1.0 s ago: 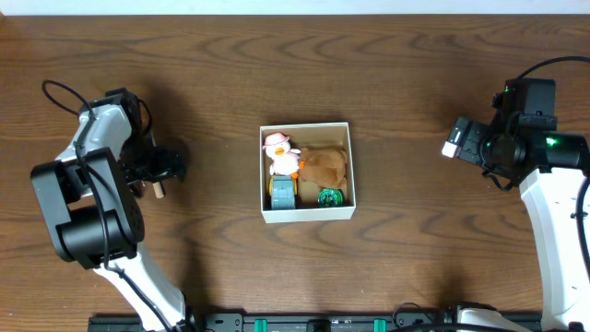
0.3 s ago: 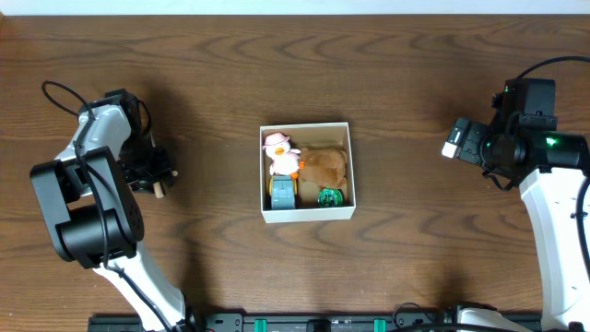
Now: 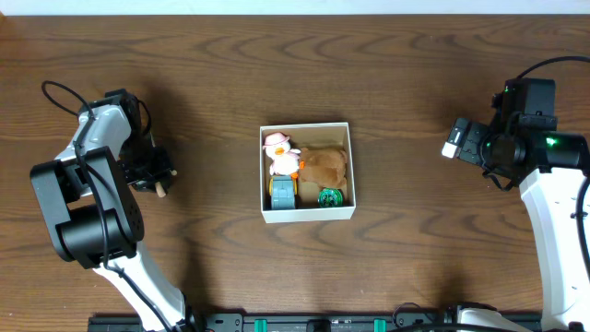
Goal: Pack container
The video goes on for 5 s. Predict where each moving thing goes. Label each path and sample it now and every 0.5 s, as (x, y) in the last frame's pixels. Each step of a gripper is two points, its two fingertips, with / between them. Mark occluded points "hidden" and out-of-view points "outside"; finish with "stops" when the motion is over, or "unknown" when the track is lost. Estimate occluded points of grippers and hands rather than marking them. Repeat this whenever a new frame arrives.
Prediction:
white rattle drum with wooden handle: (152, 172) (152, 172) (214, 154) (280, 136) hidden hidden (292, 169) stops
robot's left gripper: (156, 190)/(165, 187) (158, 189)/(163, 188) (160, 182)/(164, 180) (264, 148)/(268, 149) (270, 174)/(298, 186) (256, 157)/(300, 174) (143, 130)/(199, 120) (128, 139)/(183, 125) (121, 193)/(182, 182) (138, 233)/(194, 230) (135, 234)/(191, 229)
robot's right gripper: (449, 140)/(496, 158) (449, 140)/(496, 158) (449, 140)/(497, 158) (449, 140)/(496, 157) (449, 141)/(496, 158) (448, 141)/(496, 158) (436, 113)/(486, 121) (429, 104)/(479, 110) (448, 130)/(508, 136) (457, 205)/(508, 221) (459, 210)/(510, 228)

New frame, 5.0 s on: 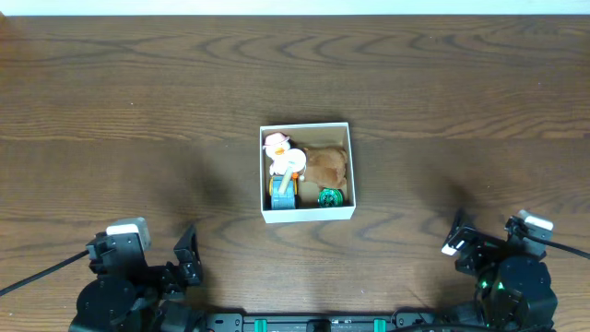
robot's left gripper: (135, 234)/(191, 229) (135, 234)/(191, 229) (135, 234)/(191, 229) (135, 234)/(191, 229) (135, 234)/(191, 229) (132, 238)/(189, 232) (139, 199)/(189, 190) (148, 190)/(197, 184) stops
robot's right gripper: (459, 211)/(510, 229) (457, 225)/(508, 242) (434, 186)/(488, 184) (419, 188)/(470, 181) stops

